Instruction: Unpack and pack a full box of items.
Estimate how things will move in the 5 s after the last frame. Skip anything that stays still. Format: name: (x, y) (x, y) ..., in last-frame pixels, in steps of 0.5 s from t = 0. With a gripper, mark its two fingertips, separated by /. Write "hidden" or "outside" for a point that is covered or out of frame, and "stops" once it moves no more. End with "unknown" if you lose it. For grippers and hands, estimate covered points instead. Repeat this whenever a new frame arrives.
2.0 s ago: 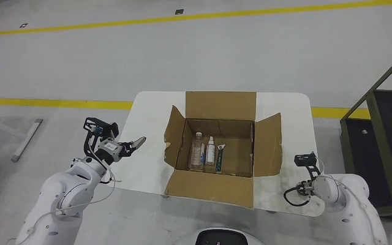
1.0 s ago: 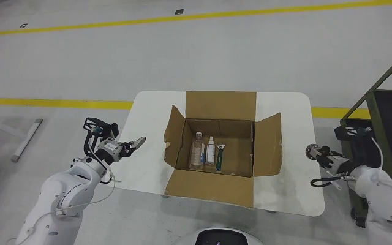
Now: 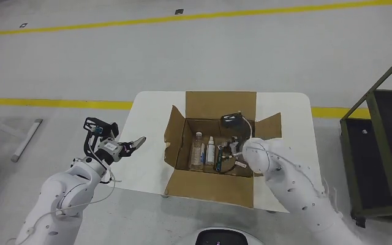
round metal flange: (227, 148) hidden hidden (229, 156) (229, 156) (229, 156) (229, 156) (229, 156) hidden hidden hidden
robot's left gripper: (114, 125)/(146, 140) (114, 125)/(146, 140) (114, 125)/(146, 140) (114, 125)/(146, 140) (114, 125)/(146, 140) (114, 125)/(146, 140) (114, 125)/(146, 140) (114, 125)/(146, 140) (126, 128)/(154, 144) (150, 134)/(151, 134) (161, 138)/(161, 138)
robot's right gripper: (224, 146)/(231, 145) (229, 155)/(235, 153) (214, 154)/(237, 150) (213, 131)/(243, 122) (245, 125)/(246, 124) (289, 111)/(290, 111) (289, 128)/(289, 128) (234, 140)/(235, 140) (235, 139)/(236, 139) (240, 138)/(240, 138) (244, 138)/(245, 138)

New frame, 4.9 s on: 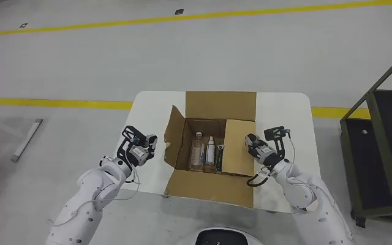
robot's left gripper: (157, 138)/(158, 138) (175, 138)/(175, 138) (189, 142)/(189, 143) (189, 146)/(190, 147) (188, 146)/(188, 147) (187, 145)/(188, 147) (158, 134)/(179, 158) (132, 146)/(154, 172) (151, 156)/(167, 187) (160, 144)/(179, 175) (162, 130)/(184, 156)
robot's right gripper: (244, 138)/(244, 138) (265, 128)/(265, 128) (273, 115)/(273, 115) (259, 103)/(259, 103) (253, 104)/(253, 104) (248, 114)/(249, 114) (240, 127)/(240, 127) (237, 131)/(237, 131) (237, 133)/(237, 133) (238, 135)/(238, 135) (246, 125)/(246, 125)

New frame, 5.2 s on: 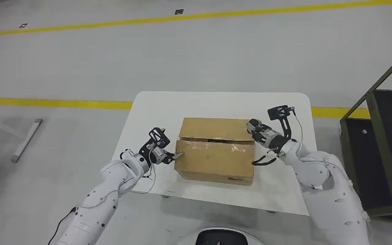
clear tape strip: (168, 149) (168, 149) (168, 149) (169, 149) (170, 149) (171, 144) (172, 139) (173, 134) (174, 124) (178, 112) (207, 132)
robot's left gripper: (162, 129)/(184, 155) (160, 129)/(182, 153) (146, 132)/(171, 153) (150, 136)/(174, 155) (150, 137)/(174, 155) (166, 133)/(188, 154) (159, 123)/(185, 141) (153, 115)/(182, 130) (156, 103)/(186, 120) (161, 94)/(192, 112) (177, 99)/(206, 121)
robot's right gripper: (245, 125)/(245, 125) (226, 136)/(227, 136) (224, 137)/(224, 137) (226, 139)/(226, 139) (226, 138)/(226, 138) (228, 138)/(229, 138) (227, 138)/(227, 138) (228, 138)/(228, 138) (231, 138)/(231, 138) (236, 136)/(236, 136) (240, 136)/(240, 136)

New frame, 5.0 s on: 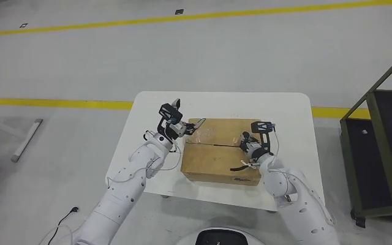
clear tape strip: (207, 132) (208, 133) (208, 133) (207, 134) (206, 135) (206, 135) (205, 133) (209, 133) (213, 134) (214, 135) (220, 138)
robot's left gripper: (177, 99)/(206, 121) (153, 99)/(184, 118) (138, 119)/(169, 133) (136, 122)/(167, 134) (137, 121)/(168, 134) (137, 120)/(167, 133) (136, 120)/(167, 133) (138, 121)/(168, 134) (141, 121)/(170, 135) (144, 122)/(173, 137) (146, 122)/(174, 137)
robot's right gripper: (240, 136)/(240, 136) (231, 132)/(240, 132) (213, 128)/(223, 131) (208, 128)/(218, 132) (204, 130)/(216, 131) (206, 132)/(211, 133) (208, 129)/(208, 129) (215, 128)/(215, 128) (230, 130)/(231, 130) (230, 130)/(231, 130) (241, 135)/(241, 135)

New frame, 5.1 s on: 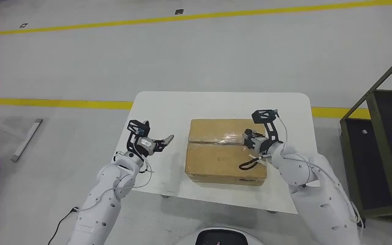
robot's left gripper: (146, 122)/(175, 137) (146, 123)/(175, 138) (147, 123)/(175, 138) (147, 123)/(175, 138) (147, 122)/(175, 138) (147, 123)/(175, 138) (147, 123)/(175, 138) (147, 123)/(175, 139) (147, 123)/(175, 138) (145, 122)/(173, 137) (136, 123)/(165, 135)
robot's right gripper: (242, 135)/(242, 135) (237, 133)/(238, 133) (243, 138)/(243, 138) (242, 139)/(243, 139) (243, 141)/(243, 140) (243, 143)/(244, 143) (244, 143)/(244, 143) (241, 143)/(252, 139) (254, 140)/(271, 137) (260, 122)/(268, 120) (199, 131)/(199, 131)

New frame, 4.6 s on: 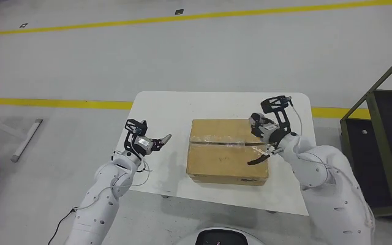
cardboard box: (228, 151) (228, 151) (228, 151) (228, 151) (228, 151) (228, 151) (228, 151) (224, 151) (212, 151) stops
clear tape strip: (227, 141) (227, 143) (227, 144) (227, 144) (227, 144) (227, 143) (227, 142) (223, 141) (213, 141) stops
robot's right gripper: (247, 120)/(248, 119) (195, 134)/(195, 134) (199, 137)/(199, 137) (216, 136)/(216, 136) (232, 137)/(232, 137) (253, 133)/(253, 133) (297, 128)/(298, 128) (259, 144)/(259, 144) (273, 126)/(273, 126) (283, 120)/(299, 119) (271, 125)/(314, 123)

